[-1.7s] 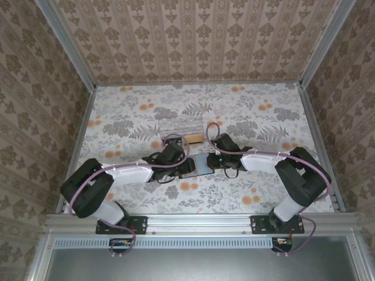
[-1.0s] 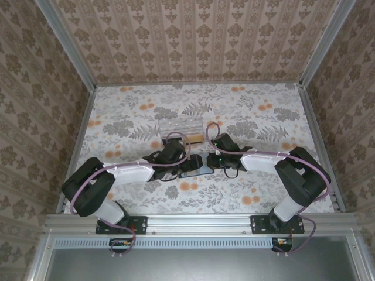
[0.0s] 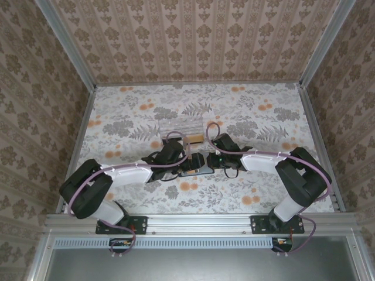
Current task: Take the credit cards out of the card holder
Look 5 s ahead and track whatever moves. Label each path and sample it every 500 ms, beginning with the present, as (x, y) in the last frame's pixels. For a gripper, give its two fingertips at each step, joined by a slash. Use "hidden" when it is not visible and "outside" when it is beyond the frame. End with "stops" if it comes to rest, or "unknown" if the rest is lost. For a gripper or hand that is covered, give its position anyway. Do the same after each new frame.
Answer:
gold credit card with black stripe: (192, 165) (194, 164) (194, 164) (193, 164) (193, 163) (198, 162) (199, 162) (199, 162) (199, 163) (199, 162) (202, 162)
robot's left gripper: (186, 166)/(202, 162) (181, 163)/(191, 160) (184, 168)/(184, 168) (184, 168)/(184, 168) (185, 168)/(185, 167) (185, 168)/(185, 168) (182, 168)/(183, 167) (190, 163)/(190, 163) stops
robot's right gripper: (209, 163)/(212, 163) (213, 153)/(216, 153) (202, 161)/(204, 161) (199, 162)/(201, 162) (197, 161)/(199, 162) (203, 161)/(203, 161) (205, 160)/(205, 160) (205, 160)/(205, 160) (202, 160)/(204, 161) (203, 161)/(203, 161) (207, 160)/(207, 160)

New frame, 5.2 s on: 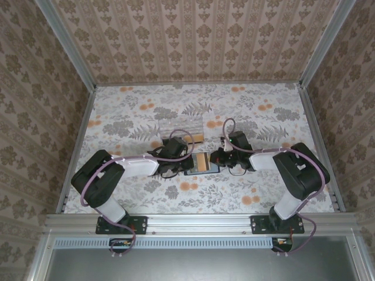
gold credit card with black stripe: (203, 162) (216, 158) (206, 152) (196, 145) (189, 142) (189, 141) (190, 141) (191, 141) (193, 140) stops
robot's left gripper: (191, 165)/(191, 165) (191, 165)/(191, 165) (188, 155)/(195, 154) (140, 152)/(157, 145) (131, 165)/(147, 158) (130, 168)/(146, 160) (129, 168)/(146, 160) (129, 168)/(146, 160) (133, 168)/(150, 161) (152, 169)/(165, 164) (173, 169)/(185, 166)
robot's right gripper: (209, 160)/(209, 160) (220, 156)/(220, 156) (222, 148)/(222, 148) (201, 141)/(201, 141) (194, 138)/(194, 138) (192, 138)/(192, 137) (193, 139)/(193, 139) (193, 140)/(192, 136) (192, 130)/(194, 126) (208, 137)/(209, 136) (217, 160)/(220, 160)

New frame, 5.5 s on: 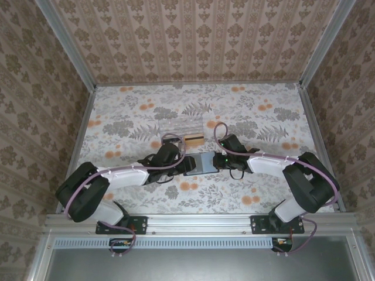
robot's left gripper: (184, 167)/(194, 164) (187, 167)/(196, 165) (190, 166)/(200, 163) (191, 165)/(203, 161) (192, 166)/(203, 162) (193, 166)/(205, 161) (194, 164)/(206, 160) (196, 161)/(208, 157) (192, 163)/(205, 160) (190, 163)/(204, 160) (190, 164)/(203, 161)
robot's right gripper: (215, 162)/(217, 162) (213, 163)/(216, 163) (213, 162)/(216, 162) (213, 162)/(216, 162) (220, 160)/(225, 161) (219, 162)/(222, 163) stops

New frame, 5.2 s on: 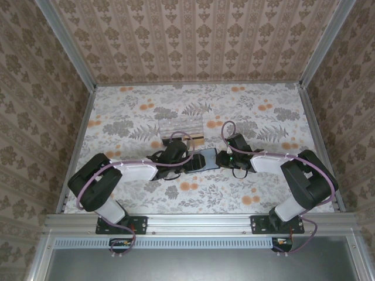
black credit card: (196, 161) (196, 161) (196, 161) (196, 161) (196, 161) (196, 161) (196, 161) (196, 161) (197, 160) (206, 158) (206, 158)
robot's left gripper: (189, 166)/(203, 163) (194, 163)/(207, 160) (192, 164)/(205, 162) (189, 165)/(203, 163) (189, 165)/(203, 162) (188, 165)/(202, 163) (187, 166)/(202, 163) (189, 166)/(203, 164) (191, 164)/(206, 162) (204, 159)/(218, 158) (195, 158)/(209, 157)

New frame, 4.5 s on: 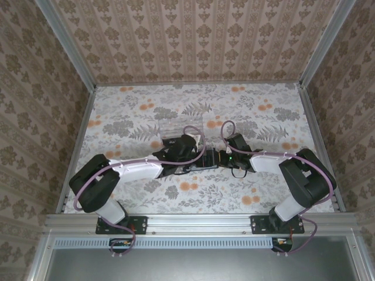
black credit card: (206, 158) (206, 158) (206, 158) (206, 158) (203, 158) (201, 157) (199, 157) (192, 158) stops
robot's left gripper: (204, 159)/(218, 158) (195, 158)/(209, 157) (185, 163)/(186, 163) (185, 167)/(186, 166) (186, 166)/(186, 166) (186, 167)/(187, 167) (186, 167)/(186, 167) (182, 166)/(183, 166) (181, 166)/(181, 166) (182, 167)/(182, 167) (183, 162)/(184, 162)
robot's right gripper: (215, 161)/(218, 162) (216, 162)/(221, 163) (213, 161)/(217, 162) (209, 161)/(213, 162) (205, 162)/(209, 162) (201, 162)/(205, 162) (194, 159)/(199, 160) (193, 157)/(197, 158) (205, 158)/(210, 158) (202, 155)/(204, 155) (196, 159)/(199, 159)

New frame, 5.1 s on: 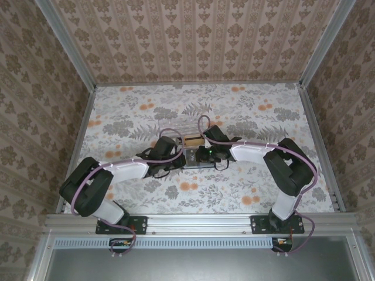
black credit card: (192, 157) (192, 157) (192, 156) (193, 156) (200, 154) (205, 151) (202, 142) (187, 137) hidden hidden hidden
robot's left gripper: (184, 161)/(184, 161) (185, 162)/(185, 162) (186, 162)/(186, 162) (185, 162)/(185, 162) (185, 162)/(185, 162) (185, 162)/(185, 162) (170, 152)/(184, 149) (129, 151)/(146, 144) (124, 156)/(142, 149) (122, 158)/(140, 151) (122, 159)/(140, 151)
robot's right gripper: (196, 159)/(199, 159) (196, 160)/(199, 160) (196, 158)/(198, 159) (198, 158)/(198, 158) (204, 156)/(204, 156) (211, 152)/(211, 152) (211, 145)/(212, 145) (187, 135)/(187, 135) (182, 141)/(182, 141) (174, 139)/(174, 139) (173, 141)/(173, 140)

